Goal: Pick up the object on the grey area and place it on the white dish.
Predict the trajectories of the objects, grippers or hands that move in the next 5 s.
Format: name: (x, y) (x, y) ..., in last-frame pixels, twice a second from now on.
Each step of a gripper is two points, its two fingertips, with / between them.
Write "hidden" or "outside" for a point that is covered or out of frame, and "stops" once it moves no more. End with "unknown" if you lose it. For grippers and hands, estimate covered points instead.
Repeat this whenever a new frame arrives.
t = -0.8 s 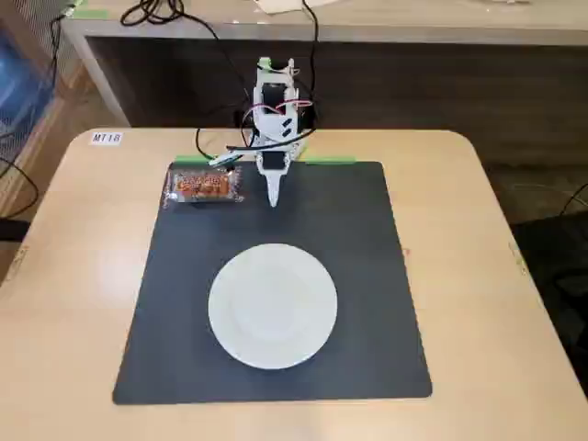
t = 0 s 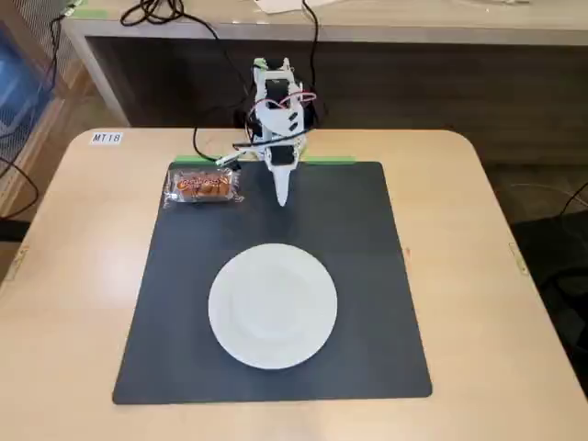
wrapped brown snack cake: (203, 186) (203, 186) (203, 186) (203, 186) (203, 186) (203, 186) (203, 186) (203, 186) (202, 187) (202, 184) (194, 199)
white robot gripper: (282, 205)/(282, 201) (245, 154)/(246, 151) (216, 146)/(218, 144) (212, 151)/(214, 147) (201, 180)/(210, 157) (194, 203)/(209, 166) (197, 208)/(210, 169) (202, 215)/(213, 173) (203, 209)/(209, 176) (204, 199)/(206, 176) (194, 212)/(198, 193)

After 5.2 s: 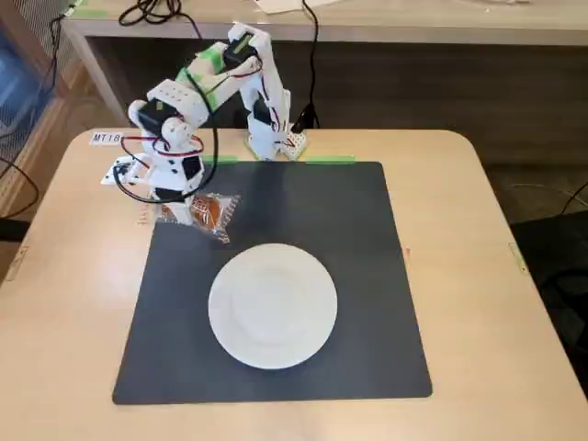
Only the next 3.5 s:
wrapped brown snack cake: (189, 211) (257, 269) (281, 286) stops
white robot gripper: (187, 224)/(192, 207) (255, 287)/(257, 266) (281, 306)/(280, 279) (279, 310)/(278, 272) (279, 267)/(278, 235) (282, 199)/(282, 178) (269, 198)/(270, 179) (272, 203)/(272, 195)

